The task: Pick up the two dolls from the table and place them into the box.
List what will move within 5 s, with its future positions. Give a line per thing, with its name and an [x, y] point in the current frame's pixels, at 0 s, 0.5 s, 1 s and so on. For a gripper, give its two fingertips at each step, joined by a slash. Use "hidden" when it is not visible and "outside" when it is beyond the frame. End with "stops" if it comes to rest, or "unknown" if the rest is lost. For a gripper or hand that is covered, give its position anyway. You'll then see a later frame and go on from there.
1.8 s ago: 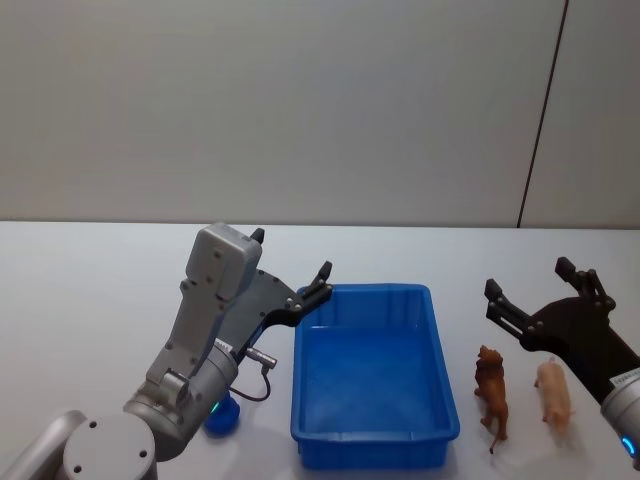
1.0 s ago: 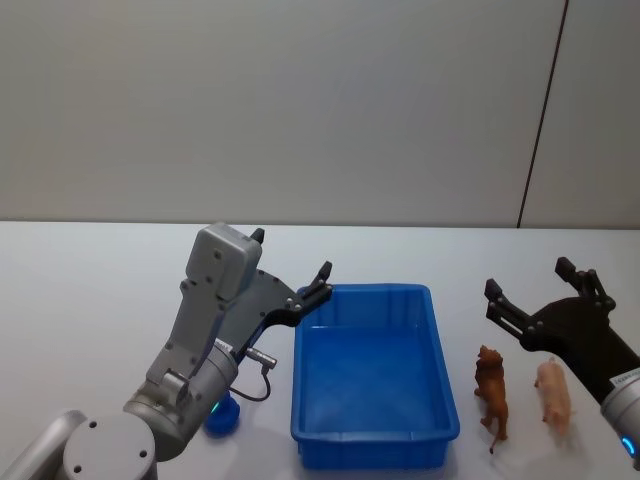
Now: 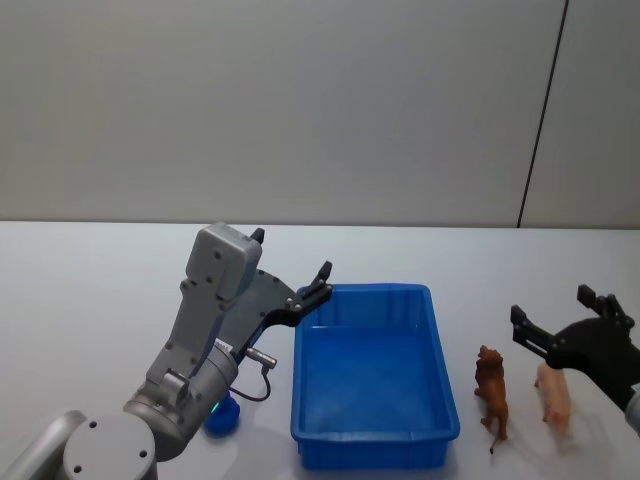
pink toy pig: [554, 395] [554, 395] [554, 395] [554, 395] [553, 393] [550, 375] [535, 329] [487, 291] [423, 330] [389, 397] [391, 399]
robot's right gripper: [513, 316]/[575, 295] [522, 349]/[581, 329] [522, 379]/[579, 361] [527, 401]/[584, 385] [533, 410]/[574, 400] [540, 395]/[561, 390] [529, 343]/[550, 337] [481, 305]/[502, 296] [407, 325]/[425, 312] [362, 359]/[401, 328] [394, 343]/[445, 311]

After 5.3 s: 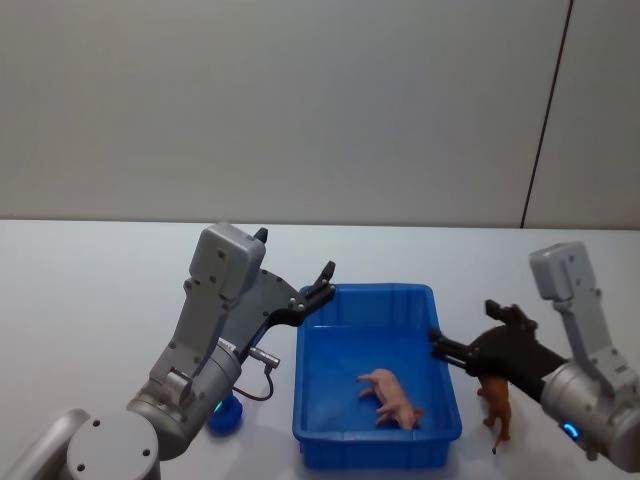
pink toy pig: [391, 399] [391, 399] [391, 399] [391, 399] [391, 399] [391, 399] [383, 405] [371, 415] stops
brown toy lion: [492, 391] [492, 391] [492, 391] [492, 387] [490, 360] [464, 317] [416, 318] [391, 345] stops
robot's left gripper: [259, 232]/[323, 263] [259, 232]/[322, 263] [259, 232]/[323, 263] [259, 232]/[322, 263] [259, 232]/[323, 263] [259, 232]/[322, 263] [259, 232]/[322, 263] [259, 232]/[322, 263] [259, 232]/[323, 263] [254, 238]/[318, 269] [216, 288]/[280, 315]
robot's right gripper: [431, 336]/[483, 310] [453, 351]/[505, 329] [455, 371]/[505, 351] [465, 372]/[493, 361] [471, 339]/[493, 331] [445, 288]/[467, 277] [392, 287]/[416, 274] [369, 294]/[417, 269] [415, 295]/[466, 268] [444, 306]/[494, 278] [452, 310]/[502, 281]

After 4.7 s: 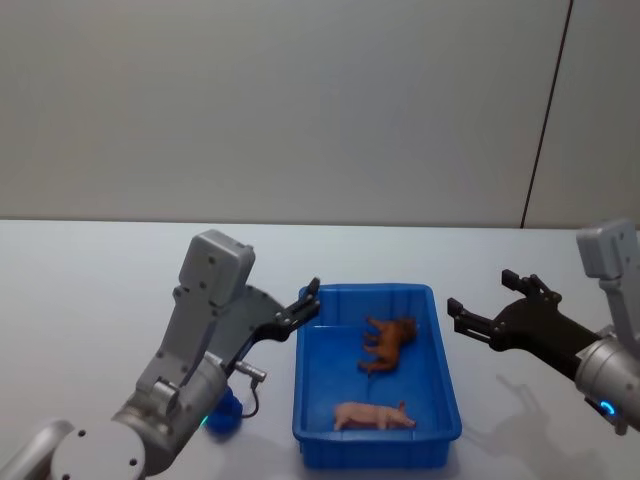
blue toy duck: [221, 411] [221, 411] [221, 411] [221, 411] [218, 409] [214, 405] [215, 405] [218, 395] [230, 347] [276, 304] [328, 358]
robot's left gripper: [242, 251]/[306, 281] [203, 313]/[267, 338] [186, 365]/[247, 386] [186, 380]/[243, 400] [186, 389]/[233, 406] [197, 397]/[218, 405] [199, 400]/[215, 406] [201, 395]/[212, 399] [218, 340]/[224, 343] [267, 294]/[272, 297] [335, 280]/[351, 290]

